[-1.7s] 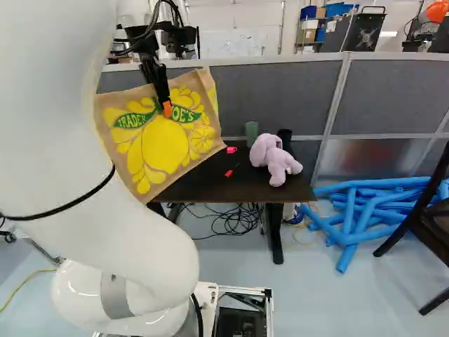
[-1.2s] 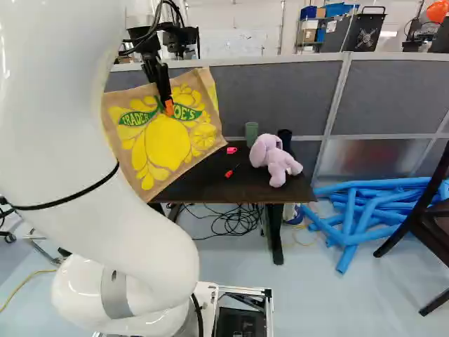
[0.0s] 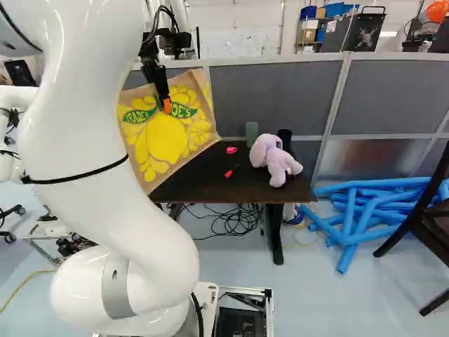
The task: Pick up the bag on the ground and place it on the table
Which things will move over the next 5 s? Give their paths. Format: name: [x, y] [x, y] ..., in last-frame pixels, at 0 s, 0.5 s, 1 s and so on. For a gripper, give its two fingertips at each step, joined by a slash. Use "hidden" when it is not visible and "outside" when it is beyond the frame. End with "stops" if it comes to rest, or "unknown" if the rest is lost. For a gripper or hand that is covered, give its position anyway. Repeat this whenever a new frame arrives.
tan tote bag with lemon print: [160, 130] [163, 136] [166, 142] [168, 146] [170, 150] [171, 153] [171, 156] [173, 159] stops
black gripper with orange fingertips: [166, 112]/[168, 113] [170, 119]/[172, 120] [173, 125]/[175, 126] [174, 130]/[176, 131] [176, 135]/[178, 136] [177, 138]/[179, 139] [178, 141]/[180, 142] [176, 143]/[182, 144] [166, 140]/[188, 141] [164, 137]/[189, 135] [162, 132]/[188, 130]

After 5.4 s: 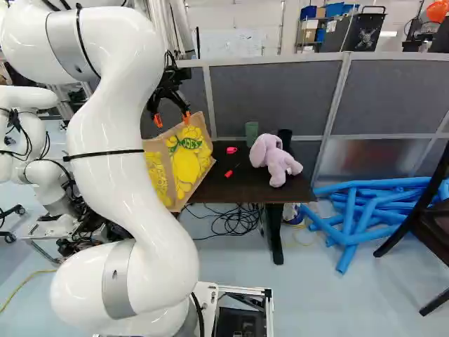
tan tote bag with lemon print: [173, 161] [173, 161] [174, 161] [175, 159] [177, 154] [180, 148] [184, 143] [189, 138] [191, 136] stops
black gripper with orange fingertips: [161, 127]/[187, 125] [158, 120]/[185, 118] stops

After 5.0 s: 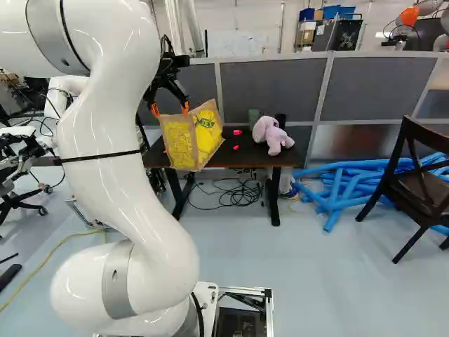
black gripper with orange fingertips: [158, 118]/[185, 117] [160, 121]/[189, 120] [164, 124]/[193, 125] [168, 128]/[198, 130] [173, 132]/[203, 136] [173, 139]/[206, 143] [174, 145]/[210, 150] [174, 152]/[213, 156] [172, 158]/[216, 161] [171, 161]/[220, 164] [170, 163]/[223, 164]

